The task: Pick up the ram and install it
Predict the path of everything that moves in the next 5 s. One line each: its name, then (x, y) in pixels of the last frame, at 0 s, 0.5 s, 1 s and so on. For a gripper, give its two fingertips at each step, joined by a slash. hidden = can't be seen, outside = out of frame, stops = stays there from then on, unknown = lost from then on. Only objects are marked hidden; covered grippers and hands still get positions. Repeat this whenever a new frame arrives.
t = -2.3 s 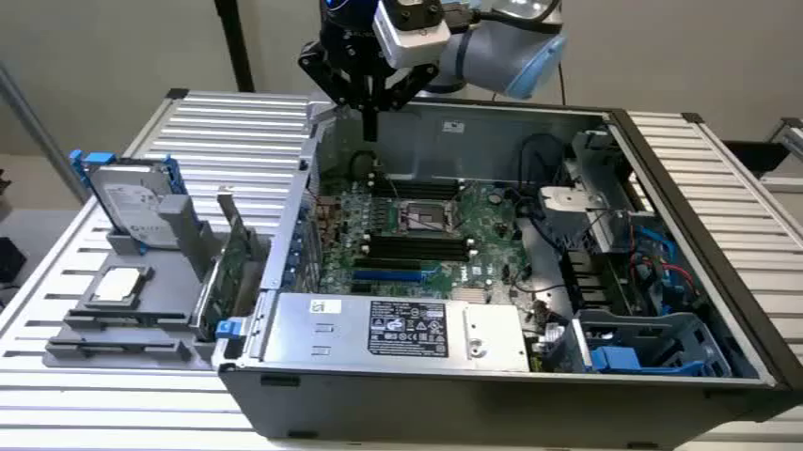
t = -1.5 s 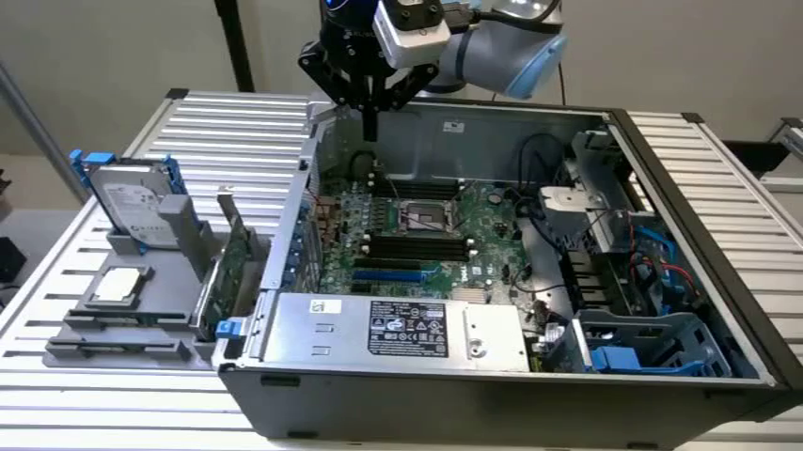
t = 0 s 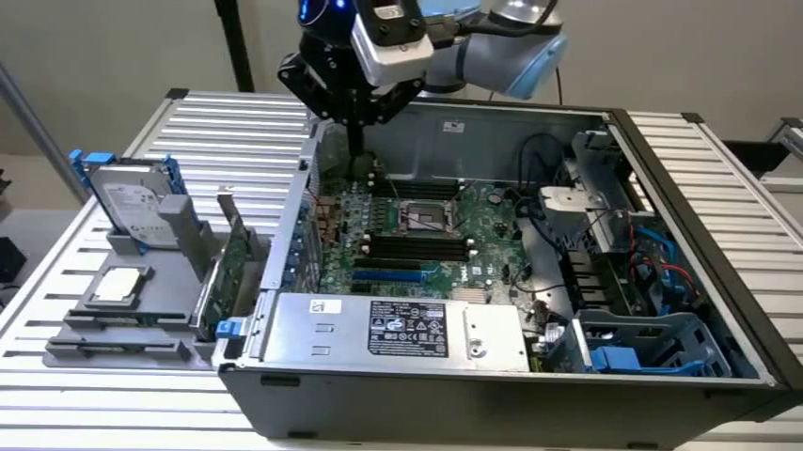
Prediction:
gripper: (357, 148)/(357, 148) (335, 153)/(335, 153) (311, 156)/(311, 156) (287, 160)/(287, 160) (263, 163)/(263, 163) (238, 167)/(238, 167) (214, 171)/(214, 171) (191, 175)/(191, 175) (168, 179)/(168, 179) (144, 183)/(144, 183) (121, 187)/(121, 187)

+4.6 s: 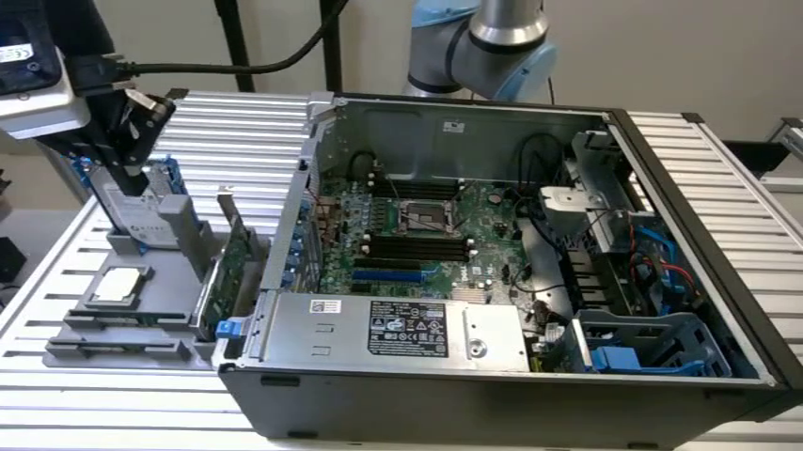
gripper: (140, 184)/(140, 184) (116, 188)/(116, 188) (92, 192)/(92, 192) (69, 196)/(69, 196) (55, 199)/(55, 199) (51, 204)/(51, 204) stops

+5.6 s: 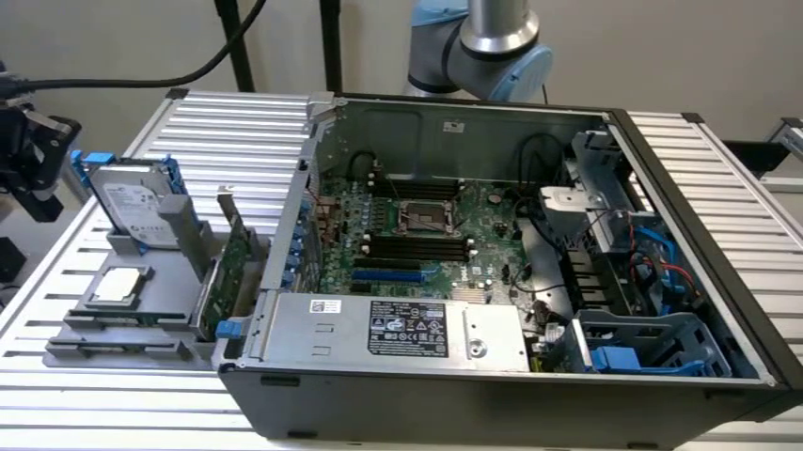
gripper: (52, 209)/(52, 209) (54, 211)/(54, 211) (56, 213)/(56, 213) (58, 215)/(58, 215) (61, 219)/(61, 219) (64, 222)/(64, 222) (66, 225)/(66, 225) (67, 227)/(67, 227) stops

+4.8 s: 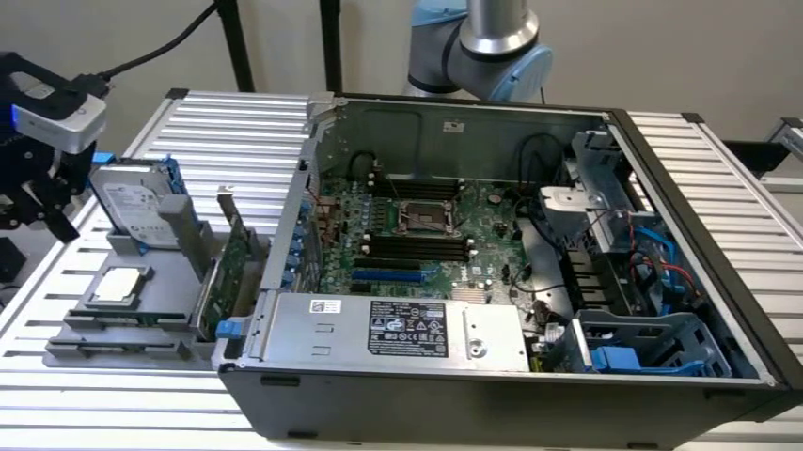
gripper: (67, 232)/(67, 232) (66, 233)/(66, 233) (65, 235)/(65, 235) (64, 238)/(64, 238) (66, 242)/(66, 242) (67, 248)/(67, 248) (69, 254)/(69, 254) (70, 263)/(70, 263) (75, 273)/(75, 273) (81, 282)/(81, 282) (108, 252)/(48, 319)

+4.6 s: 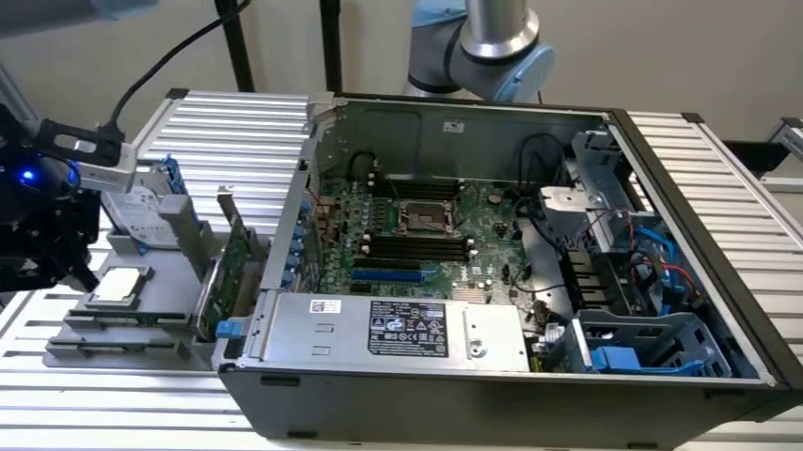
gripper: (82, 284)/(82, 284) (108, 254)/(48, 321) (109, 262)/(51, 331) (111, 268)/(55, 338) (112, 275)/(59, 345) (113, 283)/(63, 354) (115, 289)/(68, 360) (120, 295)/(74, 366) (125, 301)/(82, 372) (128, 305)/(87, 376) (130, 307)/(90, 377)

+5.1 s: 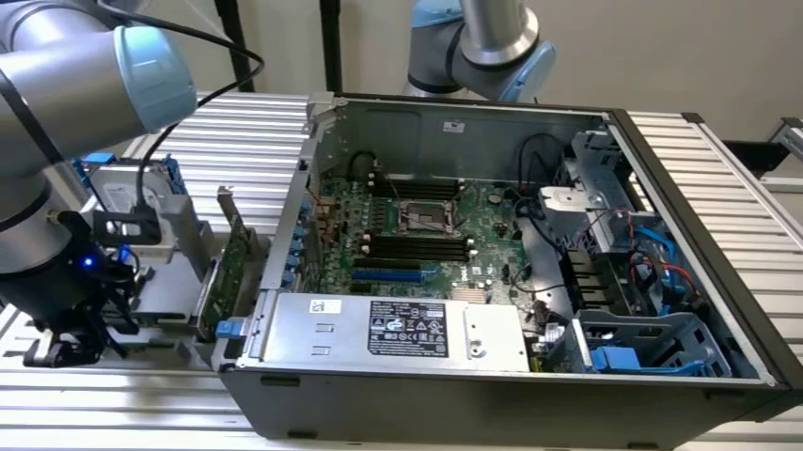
gripper: (130, 307)/(90, 377) (131, 308)/(91, 378) (131, 308)/(92, 379) (131, 308)/(92, 378) (130, 307)/(91, 377) (130, 307)/(91, 377) (116, 346)/(116, 346) stops

